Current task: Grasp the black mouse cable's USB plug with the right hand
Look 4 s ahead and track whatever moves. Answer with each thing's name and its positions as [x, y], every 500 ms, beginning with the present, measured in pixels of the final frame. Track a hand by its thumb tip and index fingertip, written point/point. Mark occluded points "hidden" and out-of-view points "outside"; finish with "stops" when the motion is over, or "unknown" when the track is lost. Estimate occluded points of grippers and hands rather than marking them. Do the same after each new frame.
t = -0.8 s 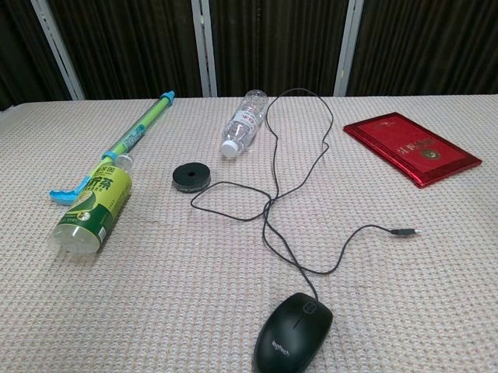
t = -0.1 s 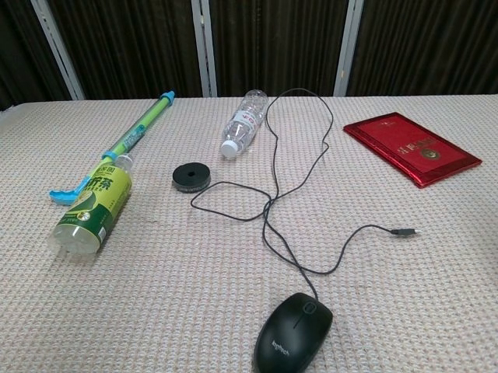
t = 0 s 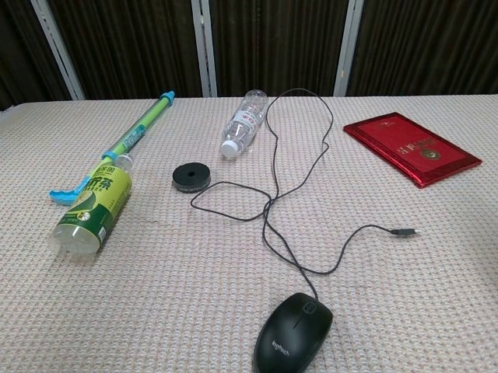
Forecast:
black mouse cable USB plug: [405, 232] [405, 232] [405, 232] [405, 232] [404, 230] [404, 220] [410, 199] [410, 186] [384, 190]
right robot hand: outside outside [403, 233]/[399, 211] [402, 239]/[397, 218] [398, 239]/[395, 223] [393, 224]/[394, 217] [399, 204]/[399, 197] [399, 192]/[401, 184] [372, 190]/[375, 186]

